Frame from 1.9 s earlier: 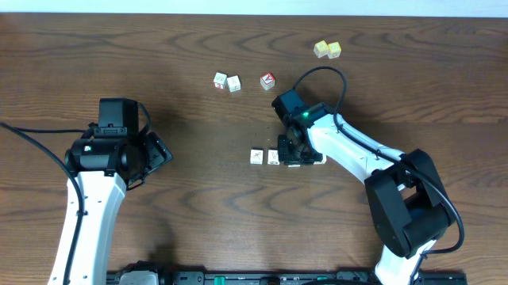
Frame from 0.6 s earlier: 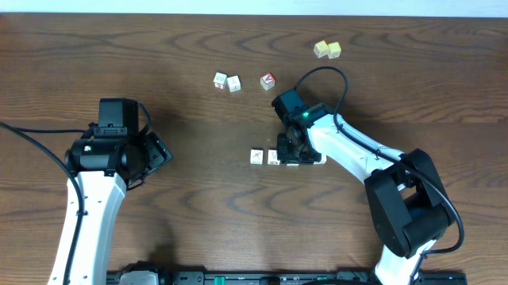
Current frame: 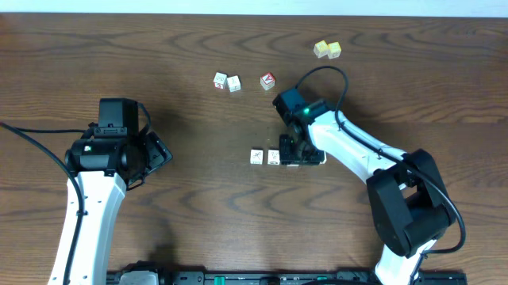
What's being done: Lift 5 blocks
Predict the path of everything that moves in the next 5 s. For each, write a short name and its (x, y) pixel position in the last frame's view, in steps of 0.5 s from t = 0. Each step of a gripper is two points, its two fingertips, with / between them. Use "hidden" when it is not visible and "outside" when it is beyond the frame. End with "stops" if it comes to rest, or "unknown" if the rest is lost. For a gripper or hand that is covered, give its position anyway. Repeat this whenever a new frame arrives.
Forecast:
white picture block: hidden (348, 137) (348, 137) (348, 137) (348, 137) (348, 137) (347, 141) (344, 154) (336, 160) (330, 156) (326, 159)
robot's right gripper: (288, 160)/(304, 160) (301, 124)/(323, 124) (330, 125)/(358, 123) (337, 138)/(362, 134) (340, 139)/(360, 137) (341, 135)/(356, 133) (342, 140)/(351, 139) (338, 155)/(347, 155) (330, 157)/(339, 158) (323, 156)/(331, 156) (320, 158)/(329, 159)

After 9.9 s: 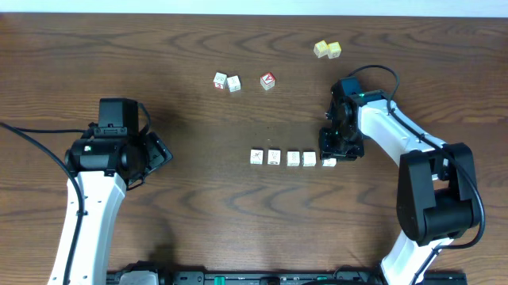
robot's left gripper: (126, 177)/(157, 154) (126, 177)/(157, 154) (126, 177)/(157, 154) (126, 177)/(157, 154) (127, 177)/(157, 154) (144, 175)/(172, 152) (170, 163)/(201, 149) (160, 159)/(192, 145) (162, 142)/(183, 135) (180, 133)/(191, 129) (209, 138)/(210, 138)
robot's right gripper: (322, 157)/(335, 159) (321, 155)/(338, 156) (341, 125)/(376, 133) (383, 126)/(412, 146) (383, 143)/(413, 162) (379, 147)/(406, 165) (362, 155)/(396, 169) (367, 161)/(396, 172) (365, 161)/(394, 172) (371, 158)/(380, 161) (367, 171)/(369, 171)

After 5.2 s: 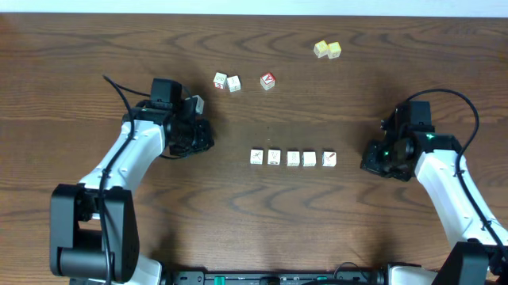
robot's left gripper: (211, 144)/(212, 144) (218, 154)/(219, 154) (217, 156)/(218, 156) (213, 154)/(214, 154) (176, 159)/(177, 159) (172, 157)/(173, 156) (204, 147)/(205, 147) (224, 157)/(225, 157) (229, 156)/(230, 156) (229, 152)/(230, 152) (227, 152)/(228, 152)
robot's right gripper: (367, 164)/(367, 164) (366, 167)/(366, 167) (367, 156)/(367, 156) (368, 150)/(368, 150) (367, 154)/(367, 154) (367, 154)/(367, 154) (365, 156)/(365, 156) (352, 155)/(352, 155) (347, 157)/(347, 157) (342, 160)/(342, 160) (340, 158)/(340, 158)

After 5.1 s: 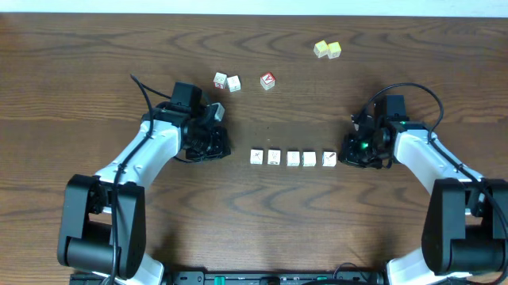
robot's left gripper: (228, 152)/(229, 152) (229, 154)/(230, 153) (229, 155)/(230, 155) (229, 155)/(230, 155) (232, 154)/(233, 154) (246, 160)/(247, 160) (253, 163)/(254, 163) (251, 162)/(252, 162) (252, 155)/(253, 155) stops
robot's right gripper: (339, 158)/(339, 158) (334, 159)/(334, 159) (331, 157)/(331, 157) (326, 158)/(326, 158) stops

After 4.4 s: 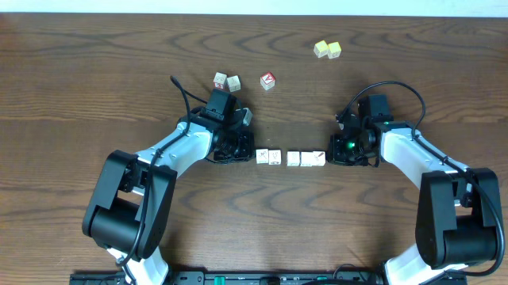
robot's left gripper: (253, 155)/(254, 155) (256, 155)/(257, 155) (257, 158)/(257, 158) (259, 160)/(260, 160) (257, 163)/(258, 163) (235, 158)/(236, 158) (276, 187)/(277, 187) (289, 176)/(290, 176) (291, 174)/(293, 174) (289, 171)/(291, 171) (289, 168)/(290, 168)
robot's right gripper: (325, 156)/(325, 156) (325, 156)/(325, 156) (325, 156)/(325, 156) (321, 156)/(321, 156) (321, 155)/(321, 155) (336, 157)/(336, 157) (319, 118)/(319, 118) stops

